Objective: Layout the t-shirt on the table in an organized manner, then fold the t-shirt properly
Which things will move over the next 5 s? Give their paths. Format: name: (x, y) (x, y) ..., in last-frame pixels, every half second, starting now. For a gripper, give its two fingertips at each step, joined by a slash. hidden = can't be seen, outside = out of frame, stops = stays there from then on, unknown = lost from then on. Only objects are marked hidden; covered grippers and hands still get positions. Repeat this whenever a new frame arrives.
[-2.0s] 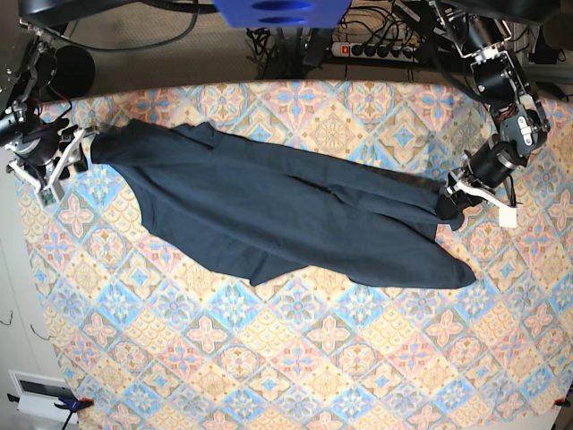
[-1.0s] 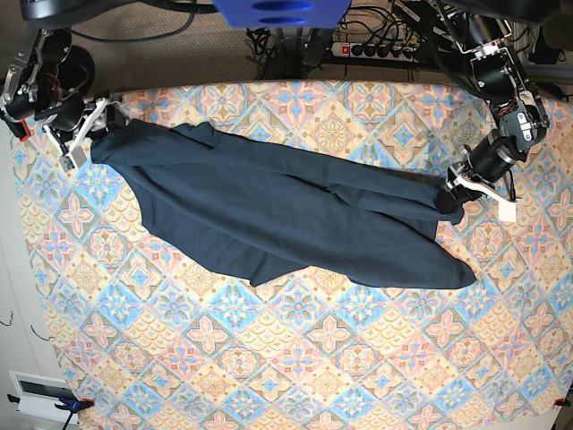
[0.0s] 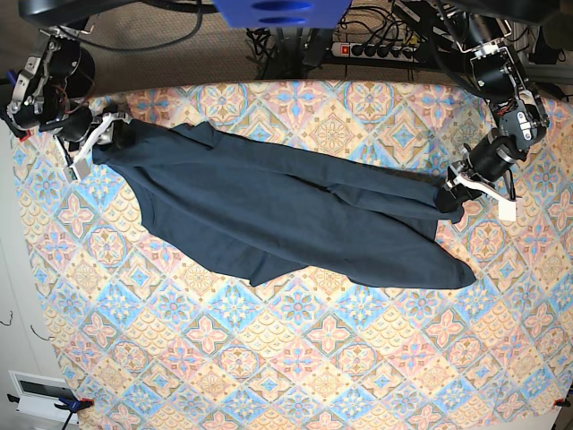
dark blue t-shirt: (285, 211) (285, 211) (273, 224) (260, 273) (309, 282) (304, 271) (354, 235) (369, 222) (376, 218) (383, 213) (383, 213)
robot's left gripper: (437, 201)/(436, 201) (437, 201)/(436, 201) (455, 251)/(455, 251) (452, 353)/(451, 353) outside (449, 279)/(449, 279) (474, 139)/(473, 139) (511, 124)/(511, 124) (540, 126)/(540, 126) (542, 125)/(541, 125) (537, 122)/(536, 122)
robot's right gripper: (132, 130)/(117, 133) (137, 134)/(136, 134) (104, 191)/(103, 191) (101, 326)/(100, 326) (119, 398)/(118, 398) (179, 257)/(165, 266) (212, 249)/(200, 264) (238, 271)/(226, 288) (301, 245)/(291, 263) (236, 268)/(221, 277) (267, 281)/(250, 287)

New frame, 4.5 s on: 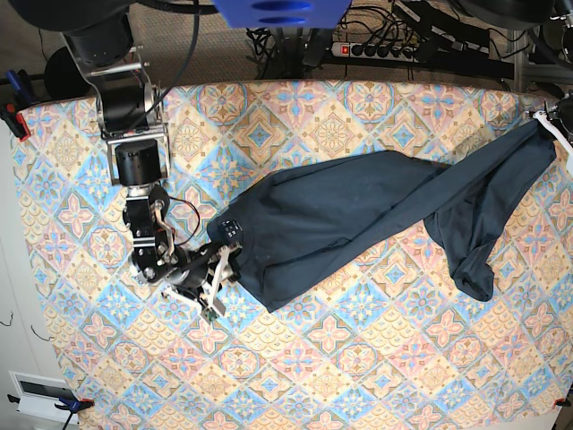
robot's left gripper: (542, 125)/(541, 125) (537, 122)/(536, 122) (536, 122)/(535, 122) (536, 122)/(535, 121) (536, 122)/(535, 122) (536, 122)/(535, 122) (535, 122)/(534, 122) (535, 125)/(534, 125) (537, 139)/(536, 139) (535, 144)/(534, 144) (534, 143)/(533, 143)
robot's right gripper: (236, 268)/(221, 277) (267, 281)/(250, 287) (288, 274)/(269, 279) (291, 274)/(271, 279) (281, 284)/(260, 288) (276, 275)/(256, 282) (276, 272)/(258, 277) (275, 272)/(274, 272) (244, 272)/(243, 272) (242, 261)/(234, 265) (248, 252)/(232, 259)

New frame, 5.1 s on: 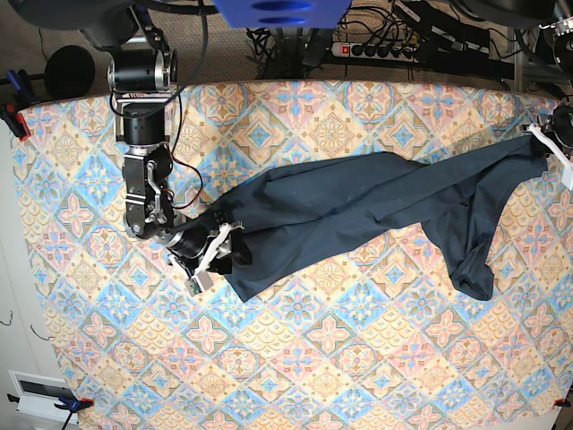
dark blue t-shirt: (376, 208) (354, 240) (331, 272) (341, 331) (332, 384) (281, 336) (293, 278) (298, 264) (301, 261) stops
robot's left gripper: (534, 143)/(533, 143) (535, 147)/(534, 147) (522, 234)/(521, 234) (517, 381)/(516, 382) outside (488, 279)/(487, 279) (484, 204)/(483, 204) (485, 166)/(484, 166) (494, 174)/(493, 174) (498, 180)/(497, 180) (499, 181)/(498, 181)
robot's right gripper: (248, 252)/(232, 259) (237, 240)/(237, 240) (188, 304)/(187, 304) outside outside (106, 301)/(105, 301) (103, 218)/(103, 218) (89, 156)/(89, 157) (147, 125)/(133, 134) (186, 127)/(173, 143) (203, 125)/(194, 140)

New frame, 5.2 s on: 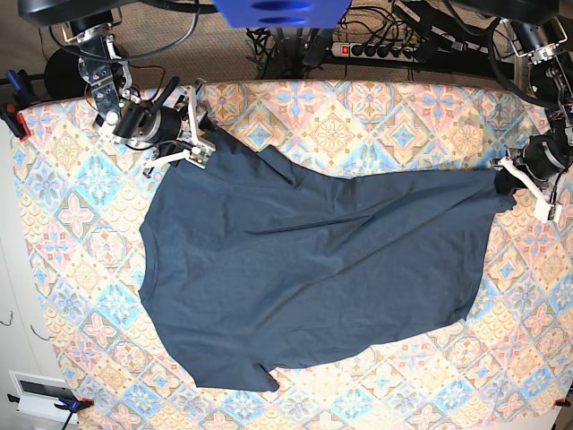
dark blue t-shirt: (302, 261) (302, 261) (302, 261) (302, 262) (302, 251) (302, 240) (301, 235) (296, 254) (300, 257) stops
robot's left gripper: (499, 181)/(498, 181) (498, 181)/(497, 181) (498, 181)/(497, 181) (498, 181)/(497, 181) (500, 163)/(499, 163) (506, 150)/(505, 150) (493, 174)/(492, 174) (467, 201)/(467, 201) (496, 216)/(495, 216) (488, 228)/(487, 229) (483, 222)/(464, 230)
robot's right gripper: (204, 126)/(195, 141) (206, 122)/(197, 136) (208, 136)/(199, 151) (204, 149)/(204, 150) (179, 127)/(178, 127) (153, 109)/(152, 109) (139, 154)/(139, 155) (131, 198)/(130, 198) (155, 207)/(155, 207) (153, 201)/(153, 201) (160, 203)/(147, 211)

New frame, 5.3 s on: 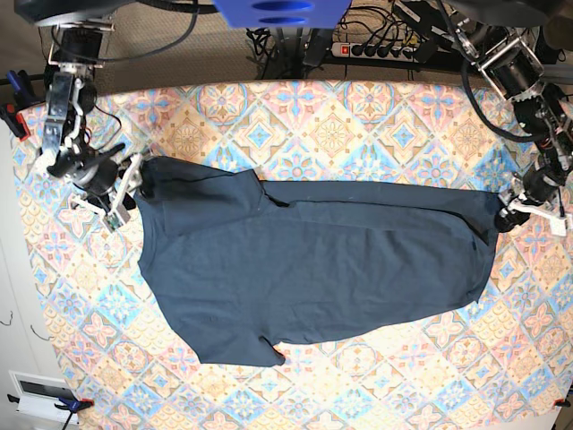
dark blue t-shirt: (302, 258) (302, 258) (302, 258) (302, 258) (302, 257) (302, 256) (303, 255) (303, 254) (302, 244) (300, 228) (291, 198)
robot's left gripper: (510, 211)/(495, 222) (500, 186)/(485, 196) (498, 182)/(486, 195) (471, 208)/(470, 210) (472, 206)/(472, 207) (474, 202)/(474, 202) (474, 201)/(474, 202) (474, 199)/(474, 199) (470, 193)/(470, 194) (479, 171)/(479, 171) (475, 147)/(475, 147)
robot's right gripper: (148, 188)/(134, 196) (169, 162)/(155, 173) (168, 156)/(154, 167) (164, 144)/(150, 154) (152, 134)/(130, 148) (171, 141)/(150, 150) (150, 145)/(132, 147) (165, 160)/(148, 160) (158, 151)/(157, 151) (136, 140)/(135, 140) (125, 110)/(124, 110)

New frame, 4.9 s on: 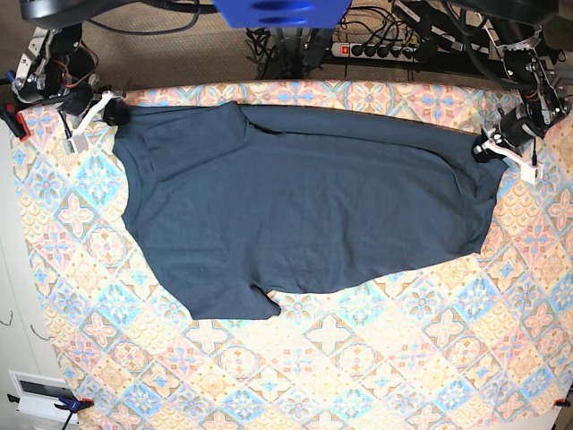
robot's left gripper: (475, 150)/(475, 150) (478, 139)/(467, 143) (503, 130)/(485, 139) (550, 174)/(534, 187) (483, 226)/(470, 242) (462, 217)/(461, 218) (448, 217)/(447, 217) (505, 188)/(493, 192) (511, 191)/(496, 211) (468, 206)/(461, 218) (476, 223)/(475, 224)
robot's right gripper: (125, 109)/(124, 109) (117, 113)/(114, 113) (96, 122)/(83, 125) (94, 145)/(80, 148) (125, 191)/(111, 197) (123, 196)/(110, 202) (137, 192)/(124, 199) stops

